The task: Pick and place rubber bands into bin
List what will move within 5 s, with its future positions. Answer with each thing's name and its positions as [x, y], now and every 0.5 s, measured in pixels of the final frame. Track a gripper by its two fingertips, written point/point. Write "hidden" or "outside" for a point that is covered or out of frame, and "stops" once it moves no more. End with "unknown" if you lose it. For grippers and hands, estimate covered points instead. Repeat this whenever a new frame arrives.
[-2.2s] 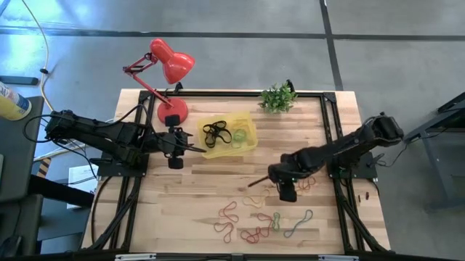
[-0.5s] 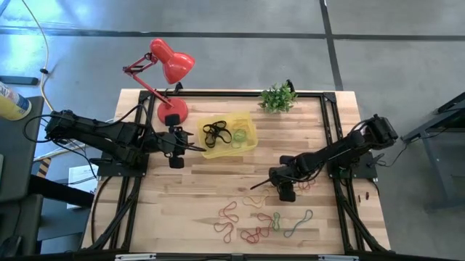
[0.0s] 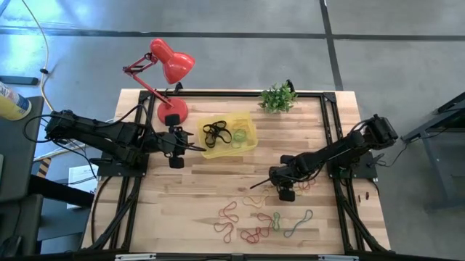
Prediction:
yellow rubber band: [276, 186] hidden hidden hidden [250, 130] [242, 123] [236, 118] [237, 118] [238, 119] [239, 121] [240, 123]
robot's right gripper: [282, 184]/[282, 184] [281, 183]/[281, 183] [272, 177]/[272, 177] [259, 158]/[259, 158] [252, 130]/[252, 130] [245, 122]/[245, 122] [234, 117]/[234, 117] [240, 115]/[240, 115] [241, 116]/[241, 116] [239, 117]/[240, 115] [239, 122]/[241, 118]

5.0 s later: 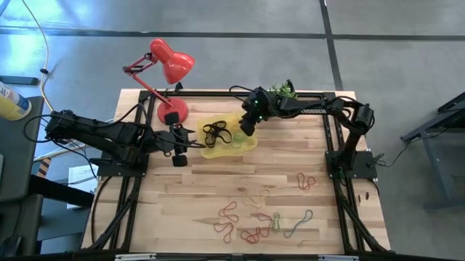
robot's left gripper: [195, 133]/[196, 140] [195, 132]/[196, 140] [196, 137]/[197, 144] [197, 139]/[197, 146] [199, 145]/[198, 153] [214, 160]/[213, 167] [211, 175]/[208, 182] [208, 179]/[205, 186] stops
robot's right gripper: [239, 122]/[241, 118] [238, 123]/[240, 118] [241, 143]/[241, 137] [246, 172]/[247, 166] [256, 193]/[257, 185] [254, 204]/[253, 197] [254, 205]/[255, 198] [254, 210]/[257, 198] [258, 205]/[260, 195] [261, 199]/[263, 194] [264, 198]/[264, 198]

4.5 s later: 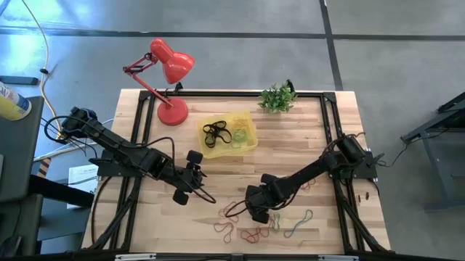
robot's right gripper: [261, 199]/[263, 194] [264, 198]/[264, 198] [262, 190]/[262, 190] [258, 188]/[258, 188] [255, 179]/[255, 179] [245, 156]/[245, 156] [238, 129]/[238, 129] [239, 112]/[239, 112] [238, 106]/[238, 106] [237, 110]/[237, 110] [238, 110]/[238, 110]

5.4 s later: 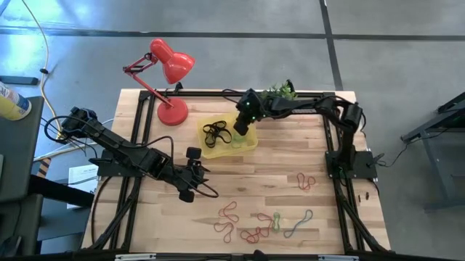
robot's right gripper: [237, 119]/[237, 119] [236, 122]/[237, 120] [233, 122]/[236, 117] [249, 137]/[250, 131] [269, 162]/[270, 156] [295, 184]/[296, 177] [304, 192]/[306, 185] [310, 200]/[315, 197] [306, 192]/[309, 187] [296, 191]/[298, 185] [301, 183]/[304, 180]

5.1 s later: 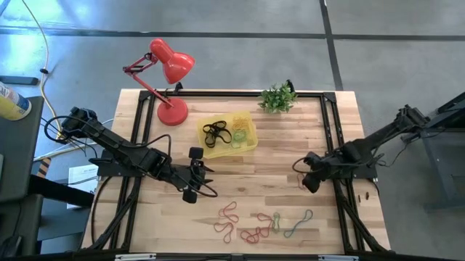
orange-red rubber band: [306, 182] [306, 182] [306, 182] [306, 182] hidden hidden hidden hidden hidden hidden [273, 133]
robot's left gripper: [214, 172]/[213, 180] [214, 172]/[213, 179] [214, 173]/[213, 180] [213, 173]/[212, 180] [213, 174]/[212, 181] [213, 174]/[212, 181] [213, 174]/[212, 181] [213, 174]/[212, 182] [213, 174]/[212, 182] [212, 182]/[209, 189] [201, 188]/[199, 196]
robot's right gripper: [303, 184]/[306, 181] [304, 185]/[306, 181] [305, 190]/[309, 182] [307, 185]/[314, 180] [304, 187]/[311, 182] [307, 186]/[311, 184] [308, 186]/[308, 185] [300, 182]/[300, 182] [294, 172]/[294, 172] [286, 154]/[286, 154] [276, 136]/[276, 136]

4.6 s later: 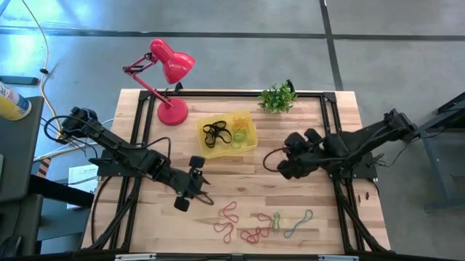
orange-red rubber band: hidden [273, 133] [255, 131] [239, 131] [226, 136] [220, 143] [219, 145] stops
robot's left gripper: [210, 185]/[207, 193] [199, 187]/[198, 194] [194, 183]/[194, 191] [194, 183]/[194, 190] [194, 182]/[193, 189] [194, 182]/[193, 189] [193, 181]/[193, 188] [193, 181]/[193, 188] [202, 195]/[200, 202] [216, 210]/[212, 217] [222, 208]/[220, 215]
robot's right gripper: [285, 149]/[285, 149] [272, 133]/[272, 133] [254, 127]/[254, 127] [241, 127]/[241, 127] [226, 127]/[226, 127] [222, 138]/[222, 138] [220, 144]/[222, 142] [220, 149]/[224, 143] [237, 171]/[238, 163] [270, 198]/[271, 189] [289, 214]/[292, 205]

